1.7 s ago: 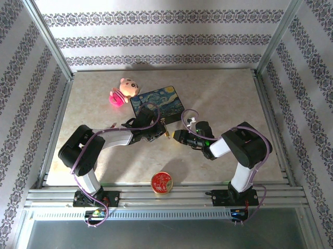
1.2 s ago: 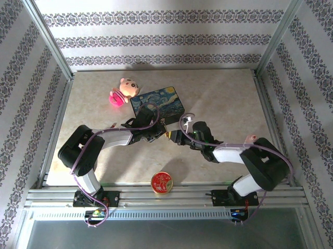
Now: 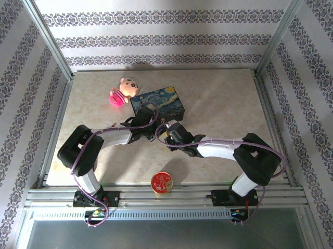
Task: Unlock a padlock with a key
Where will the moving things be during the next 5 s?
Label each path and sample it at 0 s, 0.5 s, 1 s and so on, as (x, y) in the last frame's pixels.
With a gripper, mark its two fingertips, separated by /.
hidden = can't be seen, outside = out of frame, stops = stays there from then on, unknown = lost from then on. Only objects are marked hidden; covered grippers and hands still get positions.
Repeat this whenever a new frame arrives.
robot's left gripper: (167, 130)/(167, 130) (167, 130)/(167, 130) (165, 133)/(171, 127) (159, 132)/(169, 124) (151, 129)/(164, 121) (136, 119)/(151, 111) (129, 116)/(143, 107) (126, 116)/(141, 107) (126, 118)/(140, 111) (128, 119)/(142, 112) (130, 115)/(147, 110)
robot's right gripper: (167, 139)/(171, 138) (169, 136)/(170, 136) (173, 134)/(173, 134) (170, 135)/(173, 135) (170, 133)/(175, 133) (168, 129)/(175, 128) (166, 135)/(173, 132) (168, 133)/(171, 132) (168, 131)/(170, 131) stops

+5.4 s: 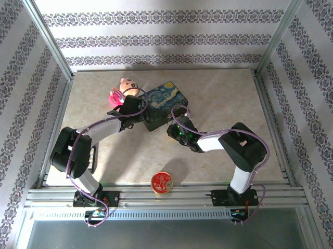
brass padlock: (171, 126) (171, 126) (171, 123) (171, 123) (171, 123) (173, 120) (173, 120) (174, 119) (174, 119) (176, 119) (180, 120)
robot's right gripper: (168, 129)/(170, 130) (168, 127)/(169, 128) (167, 125)/(168, 126) (167, 124)/(168, 125) (168, 123)/(168, 125) (170, 122)/(170, 123) (170, 121)/(171, 122) (171, 120)/(172, 122) (171, 120)/(172, 121) (173, 119)/(174, 120) (178, 120)/(178, 122)

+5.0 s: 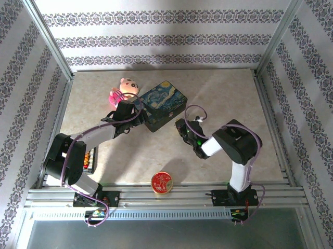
brass padlock: (180, 120) (191, 118) (214, 129) (208, 130) (202, 130) (199, 131) stops
small metal key: hidden hidden hidden (207, 137) (203, 138) (201, 138) stops
robot's left gripper: (130, 121)/(144, 115) (125, 120)/(140, 112) (127, 119)/(142, 112) (128, 121)/(142, 113) (129, 121)/(143, 113) (130, 121)/(143, 112) (132, 116)/(146, 108) (135, 113)/(146, 107) (140, 111)/(149, 105) (141, 107)/(151, 101) (141, 104)/(151, 98)
robot's right gripper: (177, 120)/(178, 122) (187, 120)/(188, 121) (210, 134)/(212, 135) (205, 133)/(207, 133) (199, 135)/(204, 135) (194, 126)/(204, 127) (186, 95)/(194, 96) (179, 95)/(185, 95) (182, 105)/(187, 105) (182, 110)/(188, 111) (185, 110)/(193, 112)

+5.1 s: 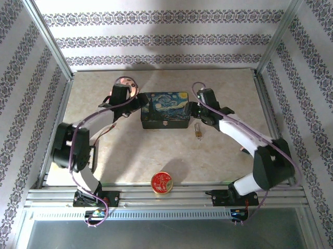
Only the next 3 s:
robot's left gripper: (136, 105)/(147, 98) (102, 116)/(118, 110) (92, 119)/(111, 116) (94, 116)/(113, 115) (102, 113)/(119, 114) stops
robot's right gripper: (188, 107)/(198, 109) (209, 112)/(228, 115) (216, 116)/(235, 119) (218, 116)/(237, 117) (218, 116)/(237, 116) (216, 117)/(235, 118) (215, 111)/(232, 111)

